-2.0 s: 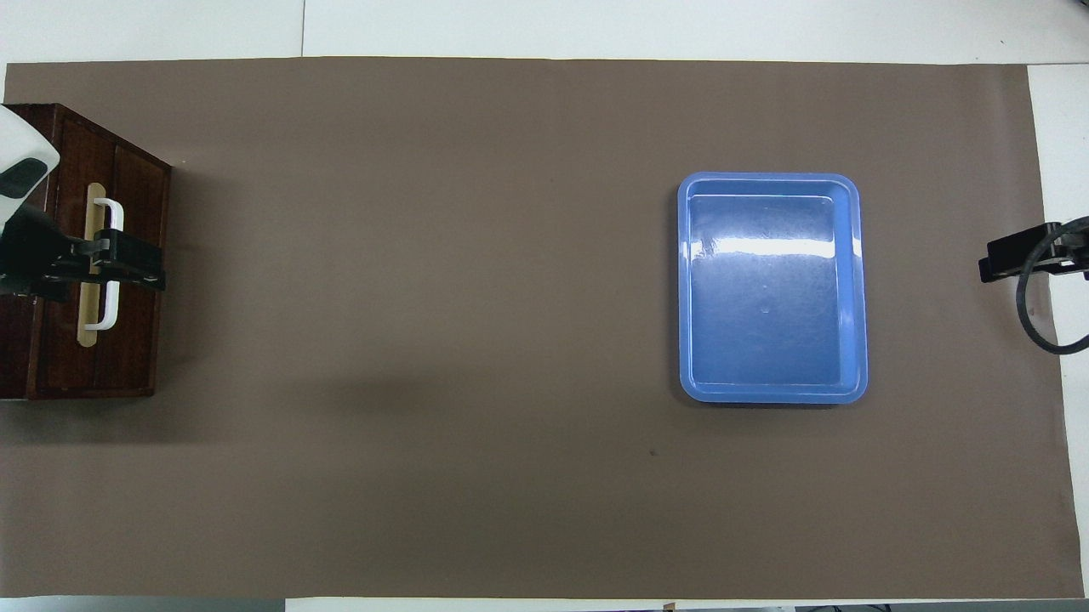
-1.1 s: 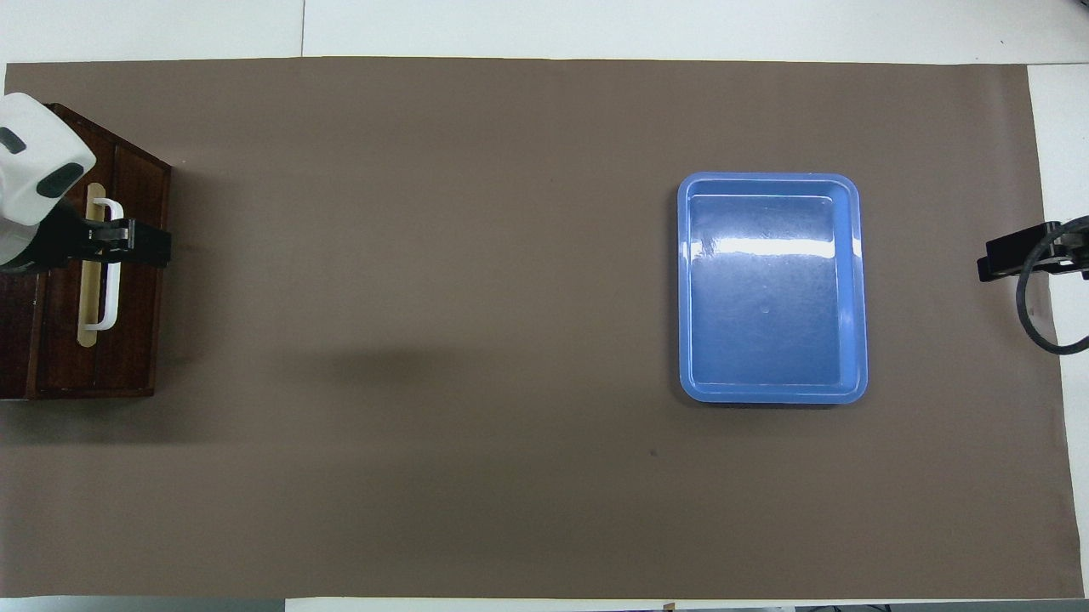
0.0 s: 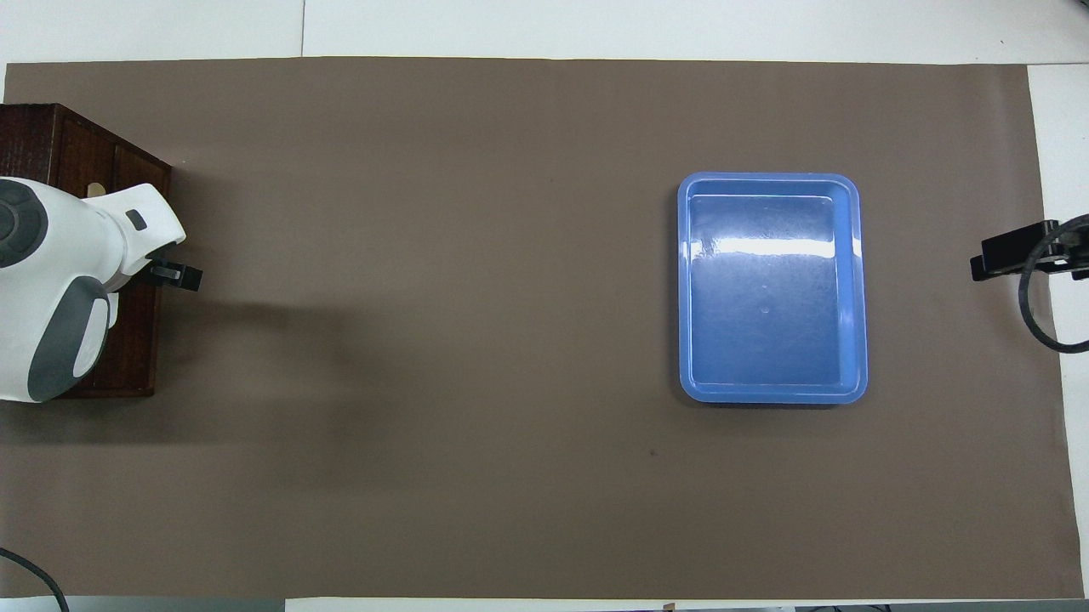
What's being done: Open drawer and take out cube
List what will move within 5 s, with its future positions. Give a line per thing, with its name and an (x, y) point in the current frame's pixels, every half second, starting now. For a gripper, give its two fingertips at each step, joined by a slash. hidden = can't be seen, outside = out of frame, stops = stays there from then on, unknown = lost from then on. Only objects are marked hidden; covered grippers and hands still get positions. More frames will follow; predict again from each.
wooden drawer with white handle: (54, 257) (76, 257) (126, 257) stops
yellow cube: hidden hidden (143, 255) hidden (146, 255) (146, 255) (146, 256) (155, 233) (252, 228) (451, 282) (533, 300)
robot's left gripper: (179, 275)/(104, 259) (236, 272)/(164, 254) (298, 277)/(228, 260) (288, 243)/(210, 236) (130, 201)/(51, 219) (166, 227)/(95, 249) (163, 240)/(118, 256) (132, 210)/(89, 227) (301, 196)/(272, 234) (475, 256)/(475, 302) (525, 272)/(532, 315)
robot's right gripper: (1074, 267)/(980, 268) (1075, 268)/(980, 268) (1075, 268)/(980, 268) (1076, 268)/(982, 268) (1077, 268)/(982, 268) (1077, 268)/(983, 268) (1077, 268)/(983, 268) (1024, 286)/(939, 263) (837, 281)/(783, 217) (653, 277)/(626, 204) (619, 315)/(598, 245)

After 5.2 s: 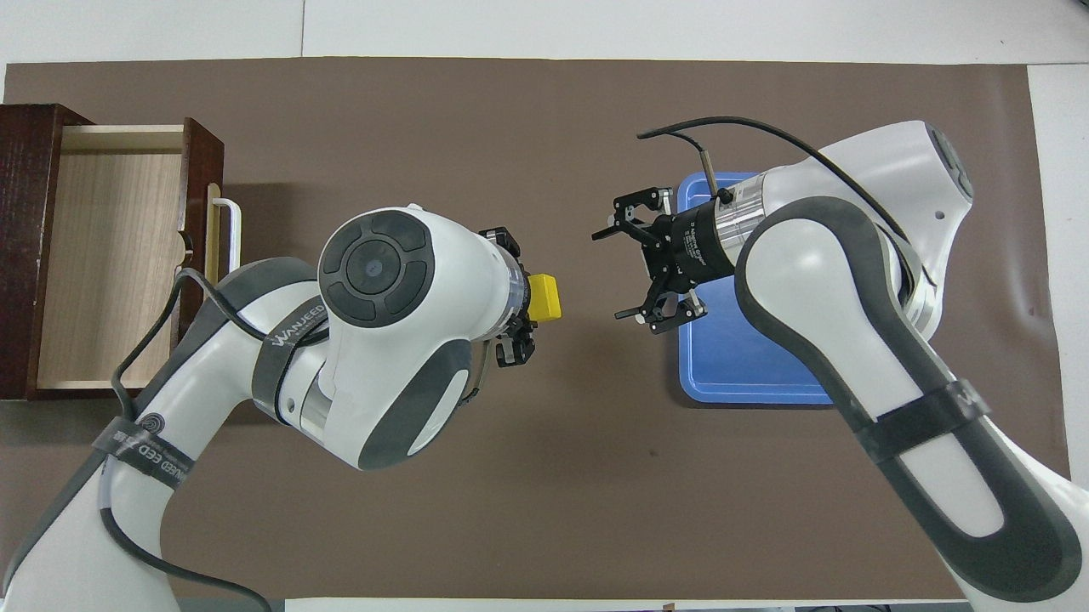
wooden drawer with white handle: (128, 257) (128, 257) (128, 257) (128, 257) (128, 257) (128, 257) (128, 257) (128, 257) (114, 257) (63, 257) (54, 257)
yellow cube: (536, 297) (555, 288) (562, 296) (563, 301) (563, 301) (563, 301) (569, 293) (591, 275) (678, 236) (760, 212) (764, 243)
robot's left gripper: (537, 265)/(545, 308) (539, 268)/(547, 310) (545, 275)/(553, 317) (547, 280)/(554, 322) (546, 281)/(554, 323) (546, 282)/(554, 324) (546, 279)/(554, 322) (425, 238)/(433, 308) (202, 192)/(201, 262) (64, 183)/(67, 254) (120, 164)/(100, 236)
robot's right gripper: (622, 335)/(599, 267) (598, 349)/(576, 282) (598, 337)/(579, 268) (582, 338)/(563, 269) (581, 342)/(563, 273) (571, 326)/(560, 282) (571, 322)/(561, 281) (613, 289)/(606, 247) (726, 254)/(725, 212) (764, 236)/(764, 197) (752, 256)/(749, 220)

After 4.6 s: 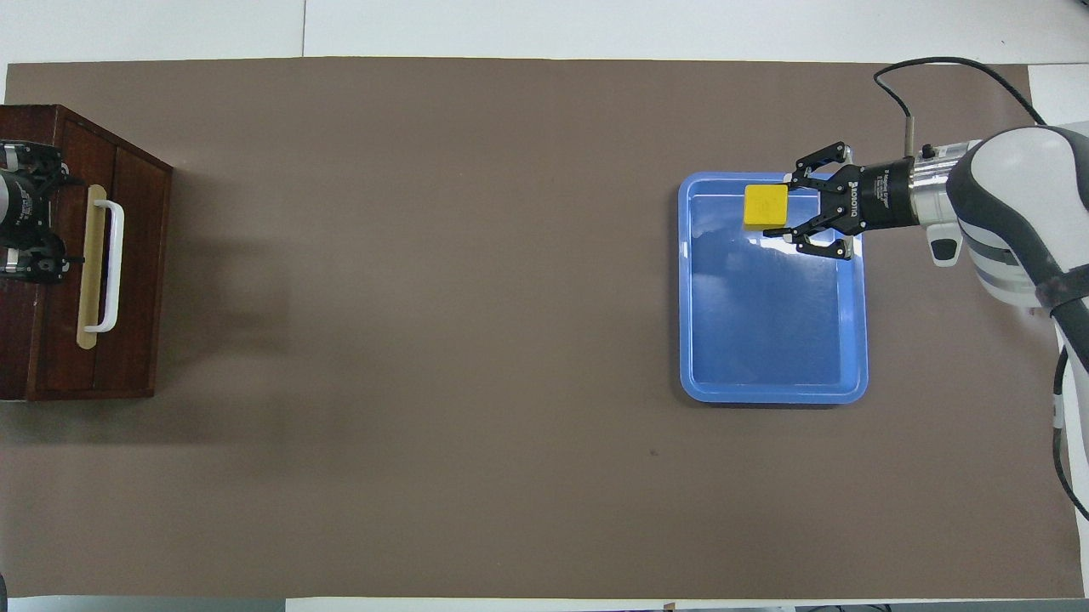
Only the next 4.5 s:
yellow cube: (766, 206) (764, 248) (765, 282) (767, 293) stops
robot's left gripper: (67, 183)/(69, 254) (135, 169)/(108, 240) (213, 270)/(131, 309) (211, 299)/(124, 321) (202, 303)/(114, 323) (194, 309)/(105, 330) (176, 307)/(85, 329) stops
robot's right gripper: (764, 232)/(764, 194) (755, 263)/(751, 227) (763, 303)/(757, 268) (769, 313)/(763, 279) (775, 320)/(765, 265) (805, 296)/(788, 235) (932, 267)/(878, 215) (1060, 235)/(972, 238) (1073, 291)/(987, 303) outside/(1005, 300)

